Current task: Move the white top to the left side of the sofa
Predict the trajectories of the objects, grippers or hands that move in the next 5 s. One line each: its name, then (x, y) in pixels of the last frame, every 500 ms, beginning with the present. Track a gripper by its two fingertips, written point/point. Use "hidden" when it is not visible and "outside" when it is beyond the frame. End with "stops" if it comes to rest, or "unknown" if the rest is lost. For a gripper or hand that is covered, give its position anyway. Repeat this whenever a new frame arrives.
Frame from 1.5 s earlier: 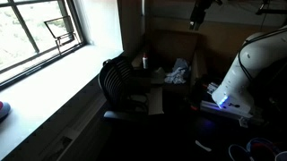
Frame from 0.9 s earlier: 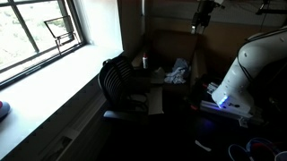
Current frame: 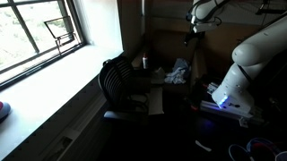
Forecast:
black robot gripper: (186, 46)/(197, 47) (183, 51)/(194, 53) (180, 56)/(191, 59) (178, 61)/(188, 64) (177, 63)/(187, 66) (177, 65)/(187, 68) (177, 67)/(187, 70) (176, 70)/(187, 72) (176, 71)/(187, 73) stops

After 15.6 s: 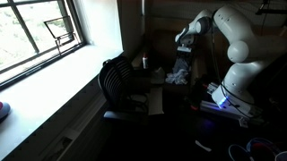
white top: (177, 77) (177, 77) (177, 77) (177, 77) (177, 76) (177, 76) (177, 76) (178, 75) (178, 72) (178, 69) (176, 58)
black robot gripper: (177, 63)/(187, 65) (176, 62)/(187, 63) (176, 71)/(187, 71) (177, 82)/(187, 79) (176, 80)/(185, 79) (175, 78)/(182, 78) (176, 77)/(179, 78) (176, 74)/(178, 75) (177, 68)/(178, 68) (179, 60)/(180, 60) (179, 45)/(180, 45)

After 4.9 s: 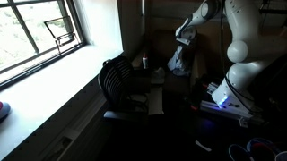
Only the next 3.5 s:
white top: (176, 60) (171, 46) (172, 45) (153, 46) (149, 56) (153, 65) (158, 67) (160, 73)
black robot gripper: (180, 47)/(181, 47) (174, 33)/(175, 33) (172, 31)/(173, 31) (157, 32)/(158, 32) (151, 42)/(152, 43) (152, 53)/(154, 53) (159, 55)/(161, 55) (164, 57)/(167, 57)

